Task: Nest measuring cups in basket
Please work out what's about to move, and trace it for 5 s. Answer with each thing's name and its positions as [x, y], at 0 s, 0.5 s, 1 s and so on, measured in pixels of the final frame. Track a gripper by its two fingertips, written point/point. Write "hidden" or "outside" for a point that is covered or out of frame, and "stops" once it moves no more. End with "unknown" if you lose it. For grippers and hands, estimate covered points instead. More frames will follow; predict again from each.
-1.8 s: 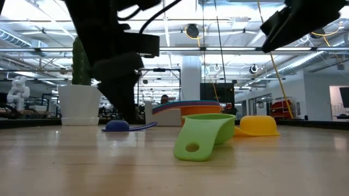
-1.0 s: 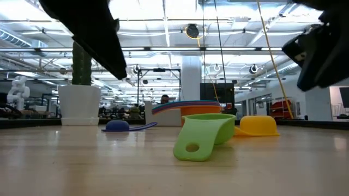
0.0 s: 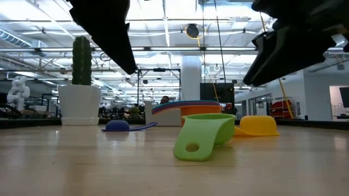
yellow measuring cup: [255, 127] [255, 127] [255, 127] [256, 126] [257, 120] [267, 120] [273, 104] [283, 60] [293, 23] [296, 15] [292, 13]
robot's left gripper: [133, 73]/[133, 70] [148, 68]/[152, 62] [150, 68]/[153, 63] [145, 69]/[146, 64] [145, 70]/[146, 64] [145, 69]/[146, 64] [184, 45]/[192, 31] [214, 13]/outside [234, 19]/[256, 1] [248, 6]/outside outside
robot's right gripper: [252, 83]/[246, 82] [242, 82]/[236, 80] [234, 126]/[229, 119] [228, 134]/[226, 125] [229, 130]/[228, 128] [231, 125]/[231, 125] [232, 97]/[232, 97] [240, 41]/[240, 41] outside outside outside

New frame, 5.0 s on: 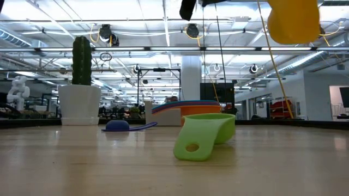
yellow measuring cup: [292, 13] [278, 15] [256, 28] [222, 18] [215, 5] [222, 5] [230, 8] [234, 10] [249, 11] [265, 14] [280, 17]
robot's left gripper: outside outside [240, 6]/[241, 5] outside outside outside outside outside outside outside outside
robot's right gripper: outside outside outside outside outside outside/[255, 2] [249, 11]/[252, 15] [249, 12]/[251, 16] [250, 15]/[251, 15] [253, 11]/[253, 11] [261, 25]/[261, 25]

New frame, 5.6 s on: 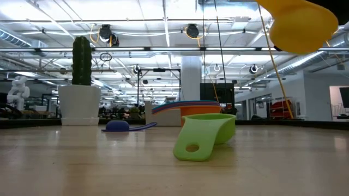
yellow measuring cup: [298, 21] [315, 18] [313, 19] [305, 21] [293, 22] [262, 32] [216, 47] [189, 60] [191, 69] [192, 78] [193, 81]
robot's left gripper: outside outside outside outside outside [202, 11]/[202, 11] [155, 21]/[155, 21] [166, 42]/[166, 42] [169, 56]/[169, 56] [169, 62]/[169, 63] [169, 65]/[169, 67]
robot's right gripper: [278, 45]/[278, 45] [288, 44]/[288, 45] [289, 45]/[289, 46] [287, 47]/[287, 48] [273, 37]/[268, 47] [237, 28]/[237, 42] [231, 26]/[235, 37] [231, 31]/[234, 41] [231, 21]/[234, 31] stops

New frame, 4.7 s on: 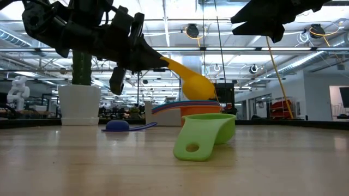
yellow measuring cup: [193, 81] [194, 81] [196, 82] [199, 90] [197, 92] [194, 102] [194, 107] stops
robot's left gripper: [169, 64]/[169, 64] [169, 66]/[168, 68] [171, 67]/[171, 68] [175, 73]/[174, 78] [174, 74]/[171, 86] [164, 71]/[159, 78] [160, 69]/[161, 67] [156, 85]/[162, 82] [168, 104]/[174, 109] [174, 114]/[183, 118] [174, 117]/[179, 119]

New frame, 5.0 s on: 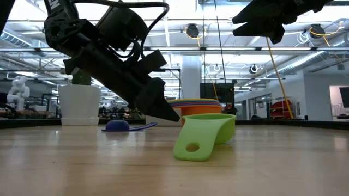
green measuring cup: [205, 134] [205, 134] [205, 134] [205, 134] [205, 134] [205, 134] [205, 134] [206, 133] [212, 131] [226, 132] [232, 133]
blue measuring spoon: [124, 126] [124, 126] [124, 126] [123, 126] [118, 127] [113, 127] stops
robot's left gripper: [174, 117]/[179, 119] [173, 117]/[178, 119] [139, 111]/[141, 117] [131, 115]/[133, 119] [125, 123]/[124, 127] [136, 75]/[134, 75] [143, 27]/[135, 15] [162, 111]/[164, 95] [185, 142]/[216, 111] [192, 136]/[219, 106] [202, 140]/[234, 109]
robot's right gripper: [233, 21]/[234, 32] [233, 21]/[234, 32] [233, 21]/[234, 32] [233, 21]/[234, 32] [234, 21]/[234, 32] [234, 21]/[234, 32] [233, 20]/[234, 32] [232, 2]/[231, 17] outside outside outside

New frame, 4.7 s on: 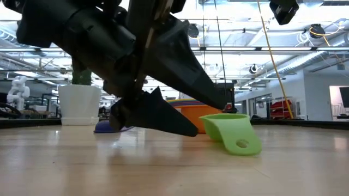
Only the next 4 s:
green measuring cup: [231, 133] [232, 133] [244, 132] [243, 131] [243, 131] [245, 131] [242, 127] [230, 125] [230, 114]
robot's left gripper: [198, 132]/[224, 105] [214, 143]/[250, 108] [234, 133]/[254, 118] [238, 129]/[241, 128] [251, 126]/[254, 123] [241, 133]/[260, 114] [234, 138]/[265, 106] [226, 148]/[258, 120] [232, 147]/[241, 141]
robot's right gripper: outside outside outside [272, 20]/[268, 37] [295, 113]/[296, 119] [282, 134]/[284, 140] [268, 126]/[270, 135] [248, 133]/[249, 141] [254, 133]/[254, 142]

